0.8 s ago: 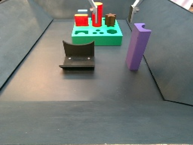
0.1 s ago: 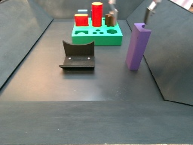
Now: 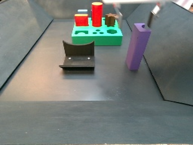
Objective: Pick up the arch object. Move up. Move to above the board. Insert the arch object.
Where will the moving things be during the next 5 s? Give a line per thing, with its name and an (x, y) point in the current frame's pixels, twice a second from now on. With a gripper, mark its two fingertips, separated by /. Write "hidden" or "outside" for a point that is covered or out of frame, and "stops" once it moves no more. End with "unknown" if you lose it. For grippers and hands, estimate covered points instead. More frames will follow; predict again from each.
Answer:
purple arch block: (138, 46) (138, 46) (138, 46) (139, 45) (141, 40) (137, 25) (131, 9) (128, 0) (125, 0) hidden hidden
gripper: (121, 28)/(147, 27) (124, 41)/(148, 41) (131, 40)/(141, 40) (131, 41)/(142, 41) (133, 34)/(144, 34) (131, 19)/(143, 20) outside outside outside outside outside

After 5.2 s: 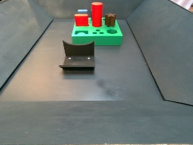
purple arch block: hidden hidden (97, 0) (92, 0) (90, 3) (84, 9) (80, 13) (80, 14) (79, 15) (82, 16) (84, 20)
gripper: outside outside outside outside outside outside/(84, 2) (76, 3)/(76, 6) (80, 6)/(80, 8) (79, 5)/(78, 8) (82, 7)/(82, 10) (84, 15)/(83, 18)

